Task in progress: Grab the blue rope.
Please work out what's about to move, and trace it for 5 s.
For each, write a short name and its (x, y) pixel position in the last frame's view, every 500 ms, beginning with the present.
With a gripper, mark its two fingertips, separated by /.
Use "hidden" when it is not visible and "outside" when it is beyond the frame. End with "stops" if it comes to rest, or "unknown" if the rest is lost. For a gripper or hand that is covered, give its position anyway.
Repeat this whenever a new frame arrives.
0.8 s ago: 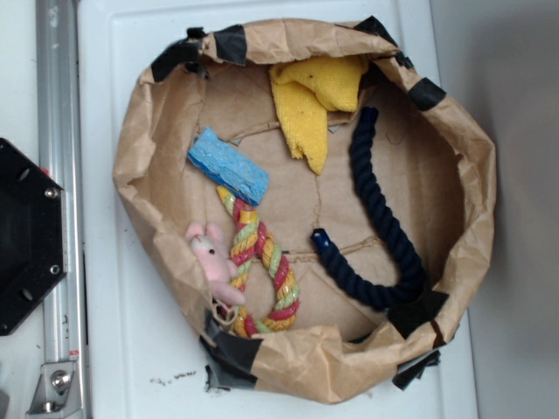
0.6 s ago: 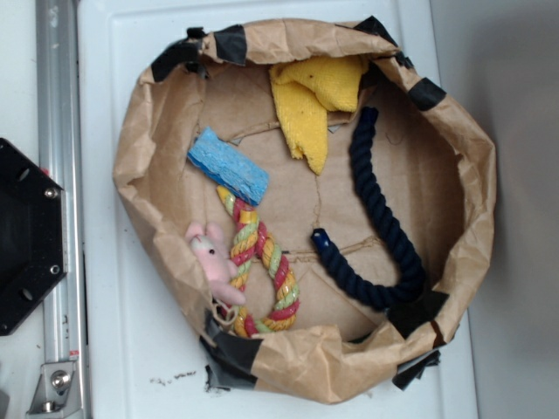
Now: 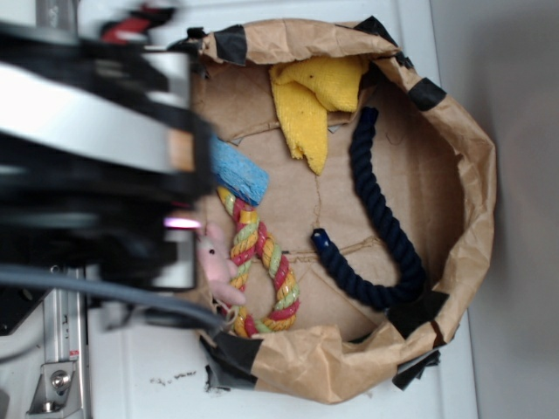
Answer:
dark blue rope: (379, 229) (379, 229) hidden hidden hidden (360, 256) (362, 262) (366, 265) (369, 265) (356, 252) (334, 192)
black robot gripper: (179, 260)/(176, 80) (299, 249)/(310, 133) (319, 261)/(333, 162) (339, 274)/(355, 192) (352, 286)/(369, 203) (348, 289)/(365, 182) (325, 257)/(337, 150) (367, 295)/(390, 220) (384, 295)/(402, 231) (375, 271)/(382, 243) (328, 203)/(334, 176)

